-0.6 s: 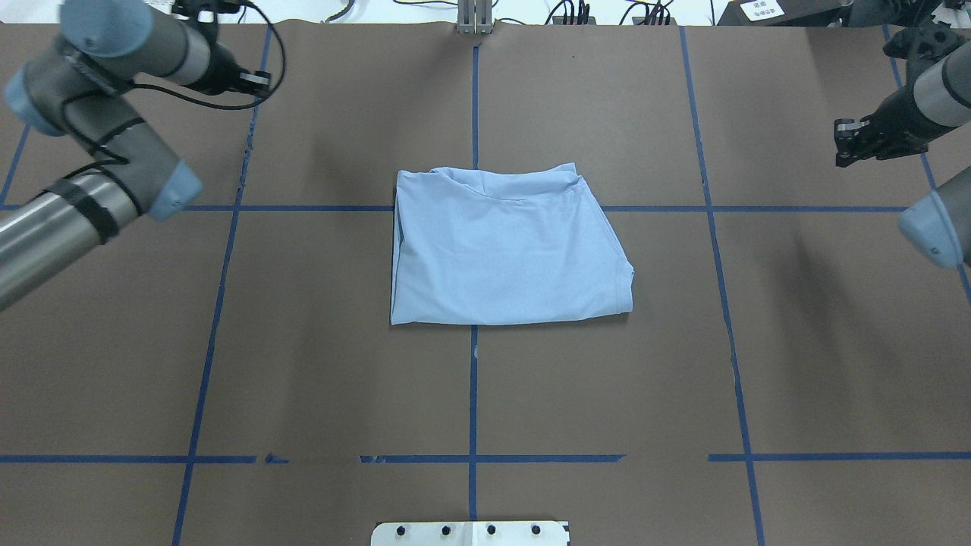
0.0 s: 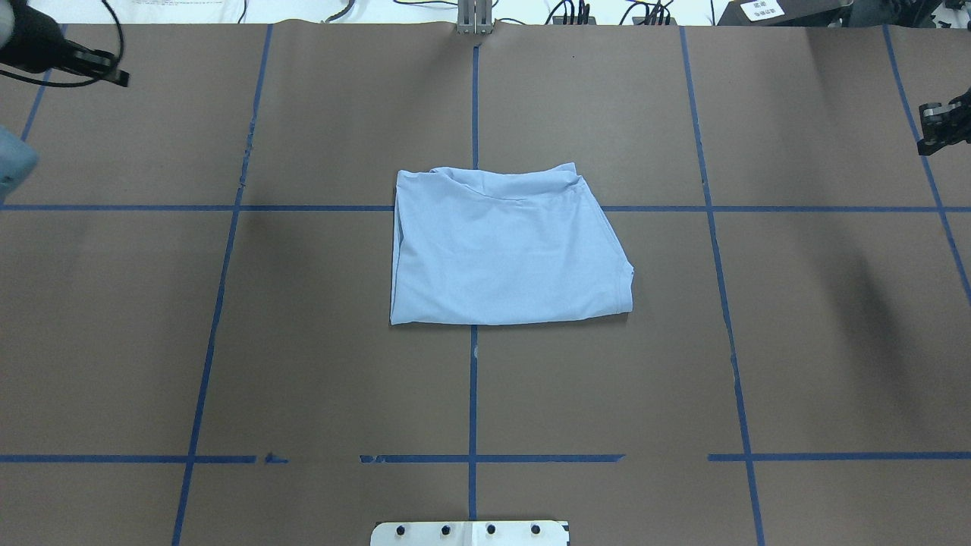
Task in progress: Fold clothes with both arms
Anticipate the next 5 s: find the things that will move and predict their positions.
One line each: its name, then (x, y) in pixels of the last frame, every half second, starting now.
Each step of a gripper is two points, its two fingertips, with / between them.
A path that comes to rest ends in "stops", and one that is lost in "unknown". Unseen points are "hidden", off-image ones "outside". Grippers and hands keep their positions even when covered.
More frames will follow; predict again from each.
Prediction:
robot's left gripper: (76, 80)/(79, 81) outside outside outside outside outside outside outside outside outside outside
robot's right gripper: (947, 150)/(947, 150) outside outside outside outside outside outside outside outside outside outside

